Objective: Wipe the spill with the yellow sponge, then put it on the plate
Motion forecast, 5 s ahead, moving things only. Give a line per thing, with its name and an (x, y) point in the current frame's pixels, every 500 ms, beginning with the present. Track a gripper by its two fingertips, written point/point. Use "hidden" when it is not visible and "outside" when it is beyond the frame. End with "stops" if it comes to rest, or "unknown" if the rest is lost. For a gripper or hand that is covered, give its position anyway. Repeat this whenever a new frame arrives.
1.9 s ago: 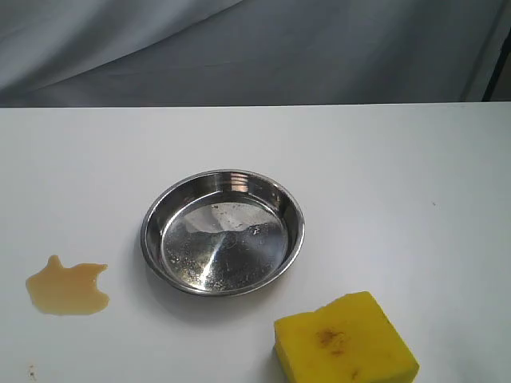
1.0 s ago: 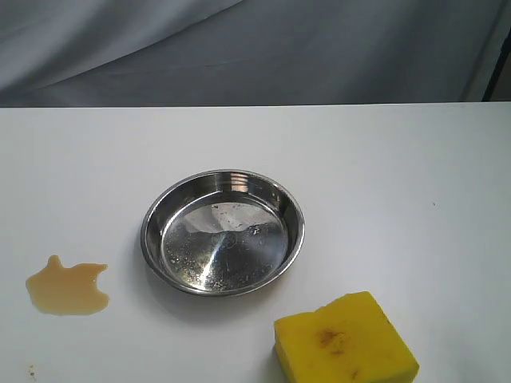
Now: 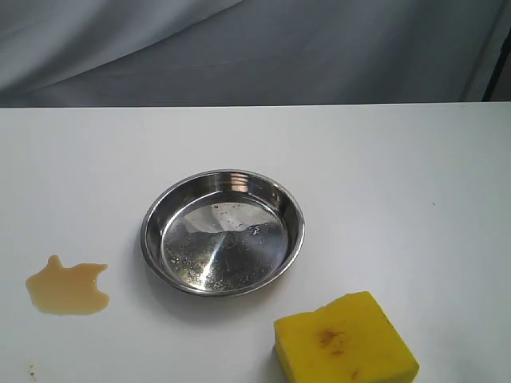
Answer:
robot's right gripper: outside outside outside outside outside outside (467, 108)/(467, 108) (388, 155)/(388, 155) (370, 172)/(370, 172) (370, 169)/(370, 169) (350, 191)/(350, 191)

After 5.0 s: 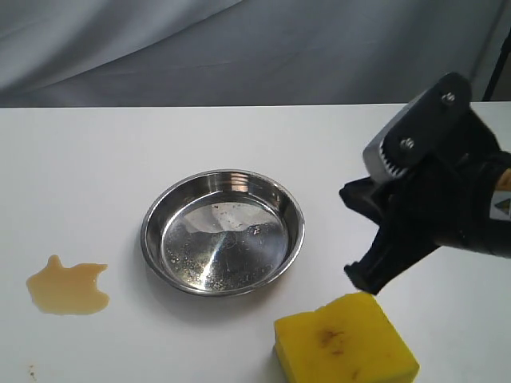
yellow sponge: (346, 346) (346, 346) (346, 346) (346, 346) (346, 346) (346, 346) (346, 346) (346, 346) (341, 345) (334, 344) (319, 331)
robot's right gripper: (350, 191)/(350, 191) (325, 334)/(352, 232) (325, 348)/(361, 246) (329, 363)/(374, 270) (328, 372)/(380, 287) outside/(389, 308) (331, 380)/(390, 309) (334, 368)/(398, 306) outside/(378, 329) (317, 370)/(361, 331) (316, 359)/(350, 328)

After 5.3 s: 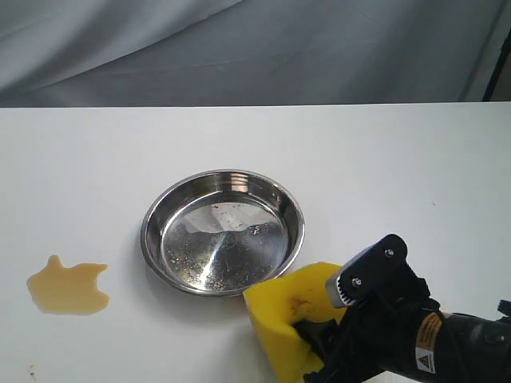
yellow sponge: (307, 319) (296, 320) (319, 342) (266, 356) (186, 322) (112, 292) (82, 281) (79, 282) (72, 274) (61, 260) (66, 258)
robot's right gripper: (300, 332)/(332, 304) (289, 328)/(316, 296) (330, 360)/(354, 336) (282, 375)/(305, 346) (189, 323)/(213, 296) (116, 299)/(139, 276) (77, 280)/(99, 261) (77, 284)/(98, 266) (74, 281)/(95, 263) (58, 252)/(79, 234) (49, 252)/(71, 234)

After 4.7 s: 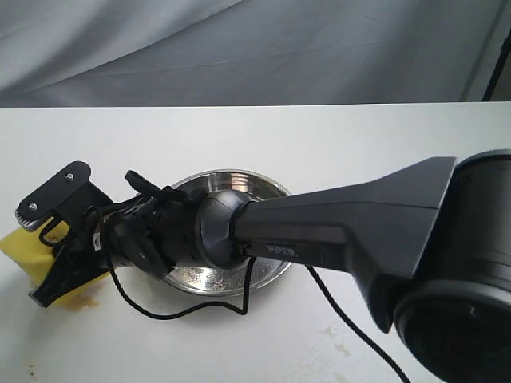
yellow sponge: (57, 261) (73, 255) (89, 249) (68, 291) (39, 301) (84, 244) (98, 258) (55, 303) (38, 292) (75, 252) (78, 262)
robot's right gripper: (58, 254)/(79, 236) (42, 259)/(64, 243) (66, 260)/(86, 244) (77, 302)/(96, 285) (27, 306)/(45, 288) (86, 248)/(104, 235) (105, 267)/(120, 252) (62, 320)/(76, 304) (32, 295)/(46, 279) (74, 253)/(88, 240) (77, 267)/(91, 255)

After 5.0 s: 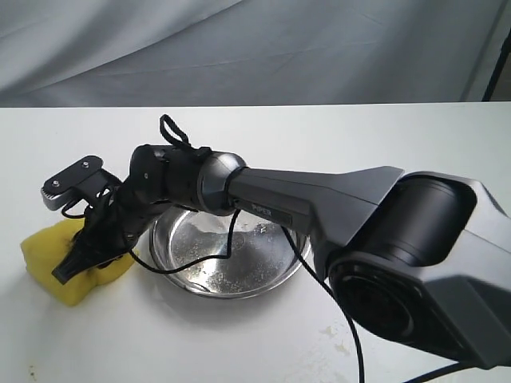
yellow sponge: (80, 259) (61, 280) (62, 255) (74, 287) (57, 274) (68, 290) (21, 314) (59, 295) (41, 336) (11, 353) (0, 315)
robot's right gripper: (77, 266)/(91, 254) (56, 295)/(69, 283) (69, 239)/(78, 223) (57, 319)/(64, 302) (74, 270)/(84, 256) (72, 312)/(78, 295) outside/(1, 305) (72, 292)/(81, 277) (61, 347)/(66, 330) outside outside

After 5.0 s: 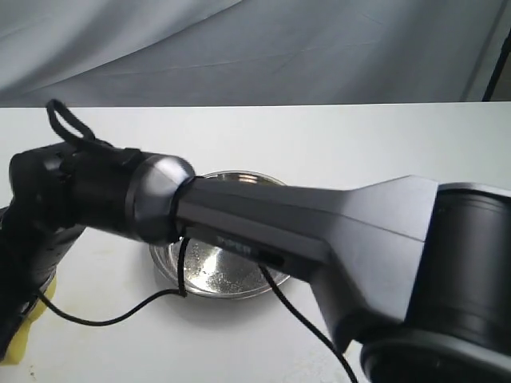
yellow sponge: (0, 315) (54, 245) (132, 227) (183, 204) (229, 184) (244, 190) (244, 189) (244, 188) (244, 195) (241, 202) (243, 222)
robot's right gripper: outside (53, 244)/(64, 227) (146, 218)/(158, 200) (233, 187)/(246, 174) (235, 179)/(248, 167) (245, 189)/(258, 178) (250, 189)/(263, 180) (245, 188)/(259, 180) (245, 188)/(258, 181) (236, 205)/(267, 187) (223, 204)/(275, 174)

